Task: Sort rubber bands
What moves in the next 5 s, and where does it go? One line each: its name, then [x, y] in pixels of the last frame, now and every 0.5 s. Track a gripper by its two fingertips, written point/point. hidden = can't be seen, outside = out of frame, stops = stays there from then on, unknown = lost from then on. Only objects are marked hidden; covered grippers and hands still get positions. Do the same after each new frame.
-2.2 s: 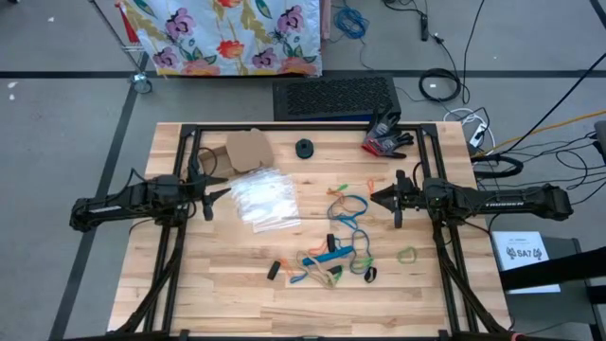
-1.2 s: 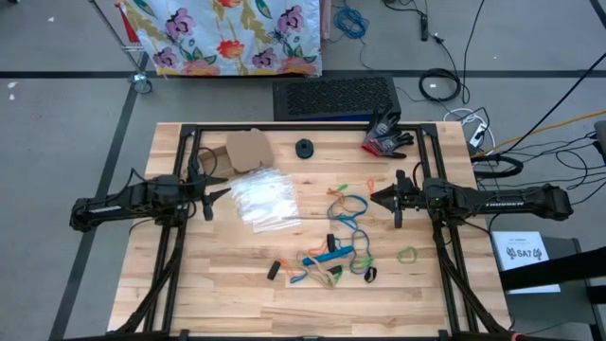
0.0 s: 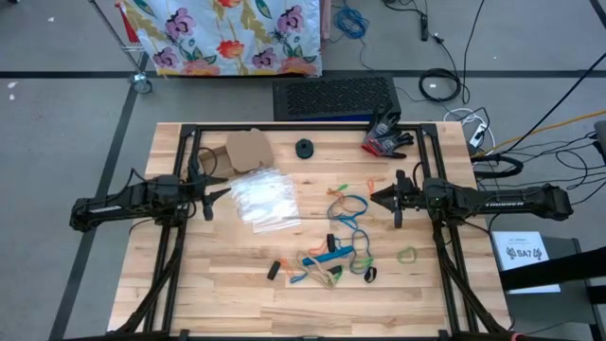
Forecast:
robot's left gripper: [230, 182]/[232, 190] [230, 182]/[232, 190] [230, 182]/[232, 190] [230, 182]/[232, 190] [230, 182]/[232, 190] [230, 182]/[232, 190] [230, 182]/[232, 190] [231, 180]/[233, 187] [230, 173]/[232, 180] [230, 173]/[231, 180] [235, 171]/[237, 177]

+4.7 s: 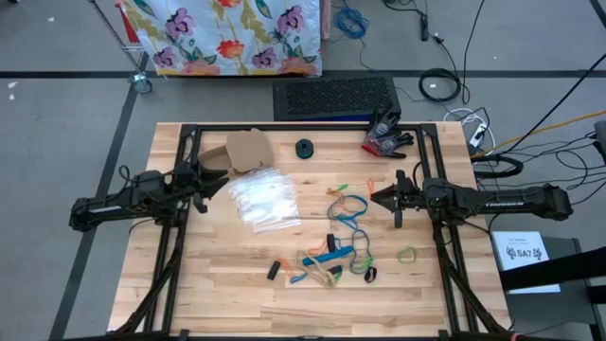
clear plastic zip bag: [268, 203] [268, 203] [268, 203] [268, 203] [269, 202] [270, 201] [274, 204] [276, 208] [276, 213] stops
robot's left gripper: [231, 173]/[232, 180] [239, 170]/[242, 176] [253, 176]/[256, 183] [258, 188]/[261, 194] [259, 191]/[262, 197] [262, 193]/[262, 193] [264, 193]/[264, 193] [264, 197]/[264, 197] [265, 203]/[265, 203] stops

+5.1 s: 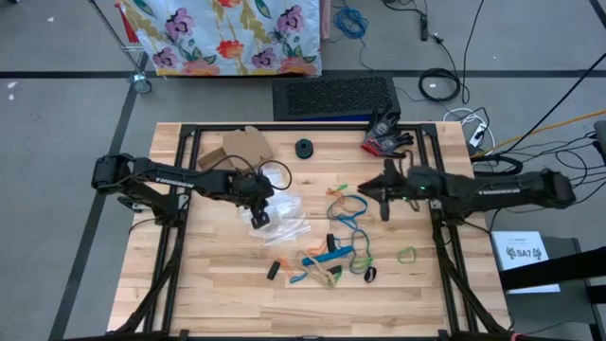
robot's left gripper: [267, 204]/[267, 204] [266, 206]/[266, 206] [263, 208]/[263, 208] [262, 207]/[262, 207] [263, 207]/[263, 207] [263, 207]/[263, 208] [266, 204]/[267, 205] [268, 197]/[270, 203] [278, 191]/[281, 199] [279, 195]/[281, 203] [277, 198]/[279, 206]
robot's right gripper: [356, 189]/[356, 187] [317, 188]/[318, 184] [291, 199]/[291, 191] [291, 202]/[290, 194] [291, 200]/[291, 196] [291, 198]/[291, 198] [291, 199]/[291, 199] [291, 200]/[291, 200] [290, 200]/[290, 200] stops

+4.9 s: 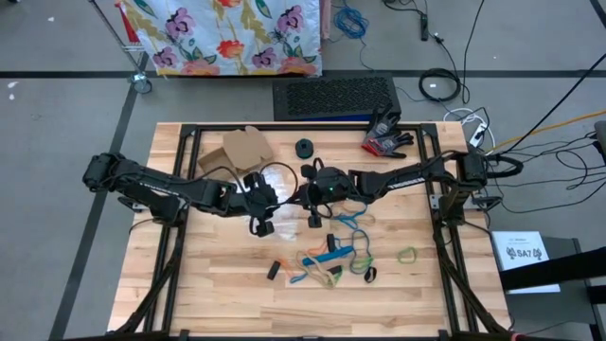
robot's left gripper: [277, 197]/[279, 206] [278, 199]/[281, 207] [279, 204]/[280, 206] [279, 204]/[280, 206] [279, 204]/[279, 206] [278, 207]/[279, 209] [276, 211]/[277, 213] [274, 213]/[274, 215] [274, 211]/[276, 217] [282, 192]/[286, 202] [285, 194]/[288, 204]
robot's right gripper: [287, 202]/[287, 202] [287, 203]/[287, 203] [287, 203]/[287, 203] [287, 203]/[287, 203] [296, 200]/[296, 200] [306, 200]/[306, 200] [308, 202]/[308, 202] [308, 206]/[308, 205] stops

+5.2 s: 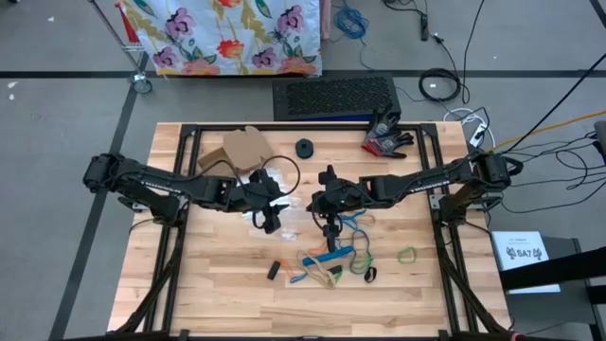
robot's left gripper: [285, 194]/[288, 204] [282, 198]/[286, 208] [284, 196]/[288, 205] [287, 195]/[290, 206] [285, 199]/[288, 209] [284, 200]/[287, 210] [285, 199]/[288, 209] [282, 200]/[285, 210] [278, 199]/[282, 208] [285, 212]/[286, 216] [284, 209]/[284, 210]

